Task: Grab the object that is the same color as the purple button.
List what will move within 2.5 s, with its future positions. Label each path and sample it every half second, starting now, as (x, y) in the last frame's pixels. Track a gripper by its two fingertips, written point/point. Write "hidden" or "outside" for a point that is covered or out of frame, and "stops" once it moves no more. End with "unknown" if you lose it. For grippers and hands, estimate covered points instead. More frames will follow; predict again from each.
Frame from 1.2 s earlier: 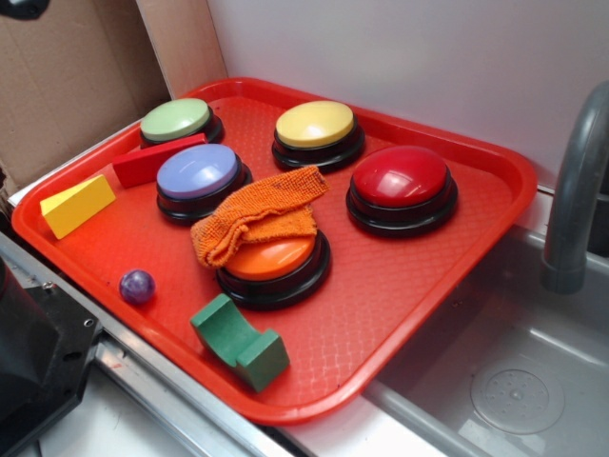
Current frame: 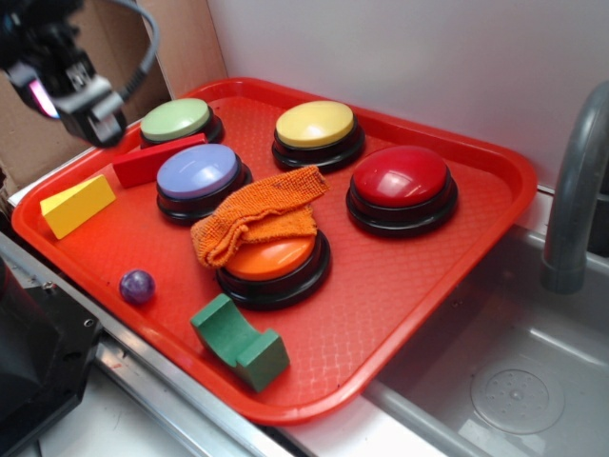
purple marbled ball: (137, 287) (137, 287) (137, 287) (135, 255) (134, 223) (132, 198)
robot's right gripper: (67, 113)/(111, 133) (114, 196)/(153, 220) (127, 256)/(167, 285) (128, 279)/(159, 303) (128, 269)/(155, 287) (125, 188)/(158, 196)

